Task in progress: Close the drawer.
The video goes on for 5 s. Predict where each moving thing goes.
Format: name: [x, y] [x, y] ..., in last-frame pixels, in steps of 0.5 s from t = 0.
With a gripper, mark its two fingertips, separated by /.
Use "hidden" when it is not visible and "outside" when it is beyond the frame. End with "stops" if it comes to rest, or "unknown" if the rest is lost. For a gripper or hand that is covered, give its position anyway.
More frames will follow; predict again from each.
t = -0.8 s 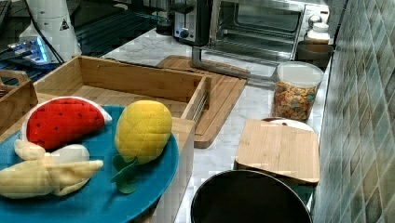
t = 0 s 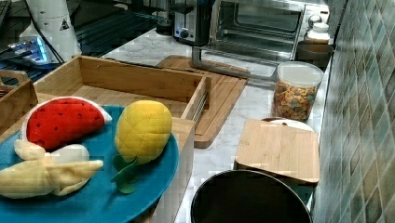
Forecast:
wooden drawer with black handle: [124, 95] [124, 95] [124, 95] [124, 95] [124, 95] [122, 97] [112, 106] [102, 116] [96, 121] hidden hidden
black robot gripper: outside outside [194, 10]/[198, 10] [185, 31]/[189, 32] [175, 53]/[179, 53] [166, 72]/[170, 72] [156, 80]/[160, 80] [146, 88]/[150, 88] [135, 96]/[140, 97] [124, 105]/[129, 106] [122, 107]/[127, 108]

